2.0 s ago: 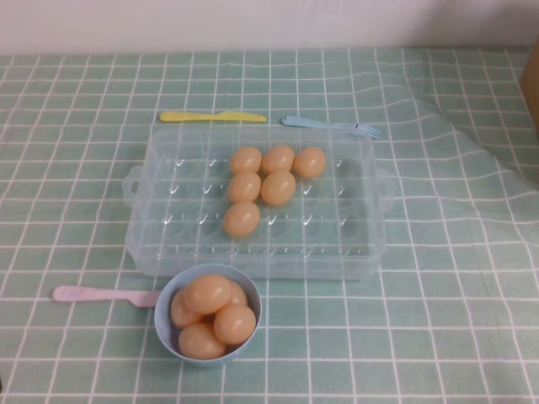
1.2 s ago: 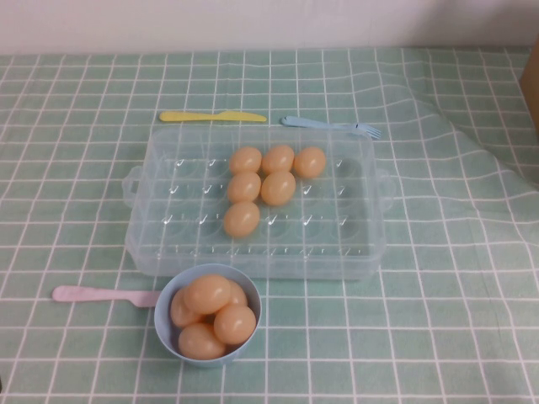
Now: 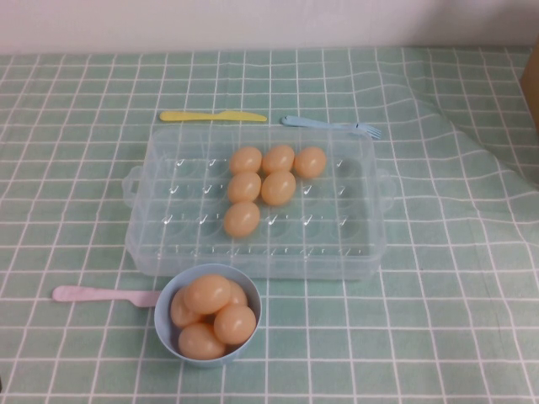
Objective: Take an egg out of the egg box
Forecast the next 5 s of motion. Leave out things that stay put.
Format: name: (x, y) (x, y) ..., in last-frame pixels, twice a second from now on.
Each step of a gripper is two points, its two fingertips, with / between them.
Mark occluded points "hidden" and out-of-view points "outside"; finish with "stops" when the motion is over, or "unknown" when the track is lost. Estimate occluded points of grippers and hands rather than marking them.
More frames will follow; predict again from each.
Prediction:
brown egg: (310, 162) (310, 162) (310, 162) (310, 162) (310, 162) (310, 162) (310, 162) (310, 162) (310, 157) (311, 151) (311, 145)
robot's right gripper: outside outside (468, 270)/(468, 270) (349, 231)/(349, 231) (297, 161)/(330, 160) (294, 152)/(327, 153) (300, 152)/(333, 153) (300, 148)/(333, 148) (301, 156)/(334, 156) (304, 158)/(331, 158) (300, 133)/(329, 127)

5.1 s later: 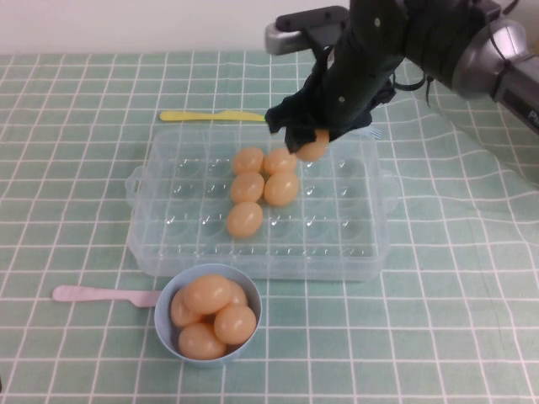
brown egg: (312, 144) (279, 222) (246, 299) (216, 342) (197, 334) (198, 328) (192, 323) (184, 320) (180, 318) (176, 317) (173, 316)
brown egg: (207, 294) hidden hidden hidden hidden hidden hidden hidden hidden hidden (204, 274)
robot's right gripper: (293, 147)/(322, 139) (174, 243)/(204, 220) (205, 335)/(232, 304) (200, 355)/(226, 324) (177, 351)/(202, 322) (180, 337)/(204, 308) (183, 335)/(206, 306) (182, 336)/(208, 304) (182, 339)/(208, 305) (201, 313)/(225, 282) (315, 337)/(315, 336)

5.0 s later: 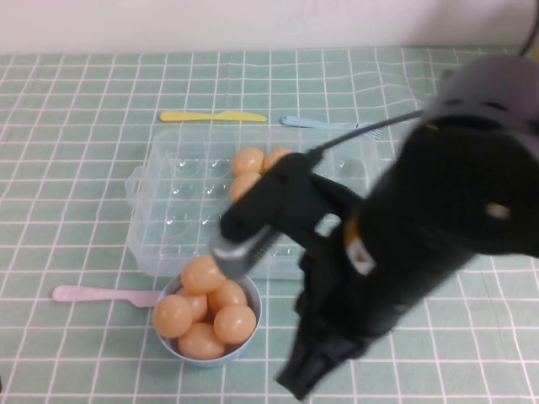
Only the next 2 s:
robot's right gripper: (315, 337)/(315, 336) (442, 402)/(442, 402) (451, 335)/(451, 335) outside outside

